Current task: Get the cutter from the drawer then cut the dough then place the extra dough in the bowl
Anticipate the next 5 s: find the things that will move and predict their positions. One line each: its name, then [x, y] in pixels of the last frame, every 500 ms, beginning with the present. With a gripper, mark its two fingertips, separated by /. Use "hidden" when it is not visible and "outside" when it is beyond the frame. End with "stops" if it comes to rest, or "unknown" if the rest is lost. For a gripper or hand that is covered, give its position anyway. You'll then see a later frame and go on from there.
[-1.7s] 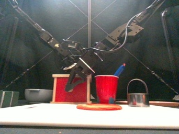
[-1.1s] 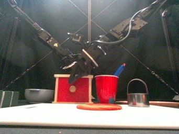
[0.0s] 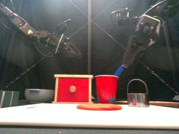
round metal cutter with handle: [138, 96] [138, 96] [138, 96] [138, 96] [138, 96] [127, 86] [114, 80] [103, 84] [100, 90] [100, 91] [100, 92]
robot's left gripper: [81, 52]/[84, 50] [82, 52]/[84, 49] [78, 52]/[79, 48] [75, 54]/[76, 51] [74, 56]/[75, 52] [73, 57]/[74, 54] [73, 57]/[74, 54] [72, 59]/[73, 56] [72, 64]/[73, 61] [72, 64]/[73, 61] [76, 56]/[77, 49]
robot's right gripper: [123, 59]/[123, 63] [138, 59]/[130, 62] [131, 72]/[127, 74] [133, 85]/[131, 86] [131, 82]/[129, 83] [130, 81]/[129, 82] [110, 60]/[107, 63] [97, 65]/[96, 67] [93, 69]/[92, 71] [92, 72]/[91, 74] [92, 56]/[91, 62]

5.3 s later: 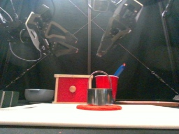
round metal cutter with handle: [100, 92] [100, 92] [100, 92] [100, 92] [100, 92] [100, 92] [99, 93] [98, 93] [97, 93] [96, 92] [95, 92]
flat orange-red dough: [99, 107] [99, 107] [99, 107] [99, 107] [99, 107] [99, 107] [99, 107] [98, 107] [97, 107] [96, 107] [95, 107]
robot's left gripper: [79, 44]/[76, 32] [95, 55]/[94, 43] [97, 73]/[98, 65] [99, 77]/[102, 70] [100, 76]/[102, 71] [101, 79]/[104, 74] [98, 81]/[100, 78] [96, 83]/[97, 81] [93, 99]/[94, 98] [95, 92]/[97, 90] [101, 67]/[103, 60]
robot's right gripper: [100, 45]/[97, 52] [118, 60]/[108, 68] [118, 69]/[109, 75] [111, 69]/[103, 75] [112, 75]/[104, 80] [107, 75]/[101, 80] [104, 80]/[102, 82] [106, 89]/[104, 90] [114, 105]/[112, 106] [113, 104]/[111, 105] [111, 101]/[108, 102]

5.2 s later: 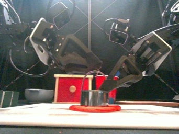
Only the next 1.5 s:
round metal cutter with handle: [95, 93] [95, 93] [99, 92] [99, 92]
flat orange-red dough: [95, 108] [96, 108] [100, 109] [100, 109]
robot's left gripper: [102, 63]/[104, 54] [84, 51]/[83, 40] [84, 67]/[83, 61] [84, 87]/[83, 85]
robot's right gripper: [110, 99]/[107, 101] [108, 90]/[104, 93] [103, 75]/[97, 83] [98, 68]/[93, 77]

